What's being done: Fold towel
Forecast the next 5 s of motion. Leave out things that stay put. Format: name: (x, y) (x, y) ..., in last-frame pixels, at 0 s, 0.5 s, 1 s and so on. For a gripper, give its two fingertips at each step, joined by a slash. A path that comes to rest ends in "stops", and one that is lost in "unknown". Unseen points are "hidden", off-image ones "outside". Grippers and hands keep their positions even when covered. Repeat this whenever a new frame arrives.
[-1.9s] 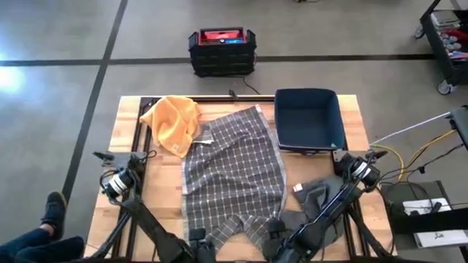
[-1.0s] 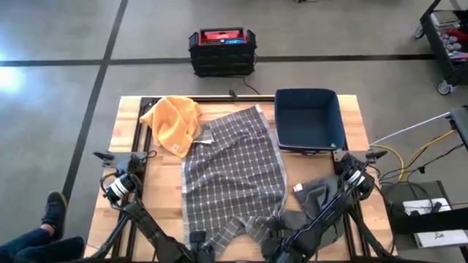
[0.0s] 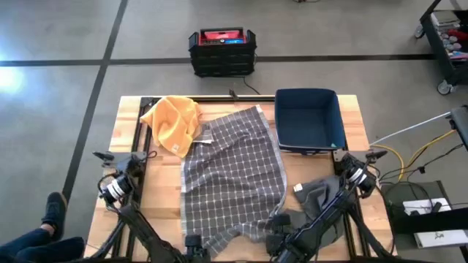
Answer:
gray checkered towel: (233, 181) (233, 183) (229, 193) (228, 201) (228, 196) (227, 187) (227, 186) (227, 187) (227, 187) stops
left gripper: (203, 251)/(204, 254) (202, 252)/(203, 255) (185, 257)/(187, 260) outside outside (191, 200)/(195, 203) (193, 183)/(198, 188) (193, 167)/(201, 173) (190, 159)/(201, 163) (187, 152)/(196, 155) (184, 151)/(190, 154)
right gripper: (271, 237)/(269, 240) (271, 237)/(269, 240) (282, 245)/(280, 248) (290, 253)/(288, 256) (279, 227)/(277, 230) (264, 193)/(261, 196) (259, 183)/(254, 186) (258, 181)/(250, 183) (259, 180)/(251, 182) (260, 178)/(253, 180) (262, 175)/(256, 177)

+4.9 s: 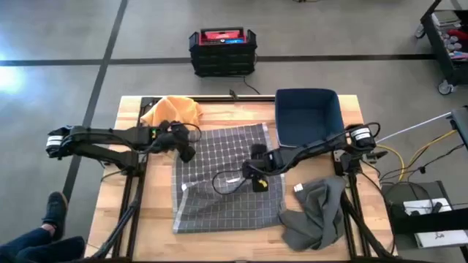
left gripper: (184, 149)/(190, 152) (184, 159)/(190, 162) (184, 170)/(191, 172) (184, 179)/(191, 181) (186, 180)/(193, 182) (187, 180)/(192, 182) (185, 185)/(189, 187) (183, 191)/(186, 194) stops
right gripper: (261, 175)/(255, 177) (266, 176)/(259, 178) (270, 177)/(264, 179) (277, 179)/(269, 181) (282, 177)/(276, 180) (283, 176)/(279, 178) (283, 176)/(278, 178) (280, 176)/(275, 178) stops

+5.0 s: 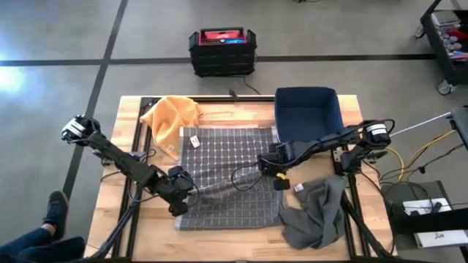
gray checkered towel: (229, 180) (229, 189) (228, 198) (230, 203) (229, 203) (227, 204) (226, 201) (224, 194) (223, 189) (227, 182) (227, 182)
left gripper: (182, 194)/(185, 197) (180, 206)/(183, 209) (178, 231)/(180, 233) (180, 229)/(182, 232) (184, 211)/(186, 214) (190, 188)/(195, 191) (200, 162)/(208, 164) (198, 151)/(205, 152) (194, 152)/(201, 152) (188, 171)/(196, 171) (181, 189)/(188, 192)
right gripper: (278, 175)/(275, 176) (279, 189)/(276, 191) (279, 208)/(277, 211) (278, 217)/(276, 220) (272, 208)/(270, 211) (270, 196)/(265, 198) (260, 178)/(252, 178) (259, 168)/(252, 168) (257, 157)/(251, 157) (258, 160)/(251, 160) (263, 189)/(254, 191)

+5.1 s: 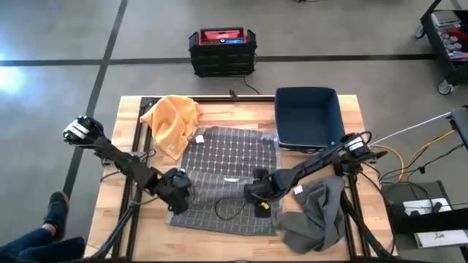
left gripper: (179, 192)/(186, 196) (176, 191)/(184, 196) (175, 186)/(184, 191) (174, 178)/(183, 181) (174, 179)/(182, 182) (175, 180)/(181, 182) (175, 180)/(181, 182) (174, 179)/(180, 181) (172, 178)/(178, 180) stops
right gripper: (264, 196)/(255, 198) (264, 192)/(255, 194) (267, 186)/(257, 189) (269, 184)/(260, 187) (272, 185)/(263, 188) (281, 185)/(272, 188) (281, 186)/(273, 189) (281, 187)/(275, 190) (281, 187)/(276, 190) (279, 187)/(274, 189) (277, 187)/(273, 189)

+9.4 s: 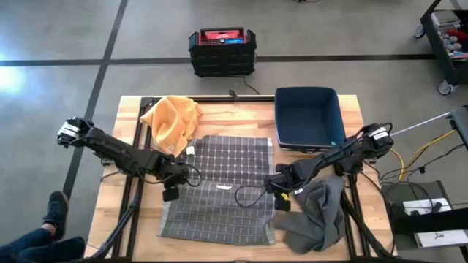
gray checkered towel: (220, 191) (220, 191) (221, 191) (221, 191) (221, 192) (221, 195) (221, 201) (221, 200) (222, 191) (222, 181) (223, 177)
left gripper: (172, 182)/(175, 183) (172, 186)/(175, 187) (172, 189)/(174, 191) (172, 193)/(174, 195) (165, 215)/(167, 217) (164, 240)/(166, 243) outside (167, 236)/(169, 239) (173, 183)/(175, 186) (176, 153)/(178, 156) (181, 147)/(183, 148)
right gripper: (278, 190)/(275, 191) (279, 193)/(276, 195) (280, 196)/(277, 198) (281, 199)/(278, 202) (279, 220)/(277, 223) (281, 238)/(279, 241) (298, 255)/(296, 257) (286, 233)/(284, 236) (269, 187)/(267, 190) (265, 158)/(263, 160) (266, 148)/(263, 150)

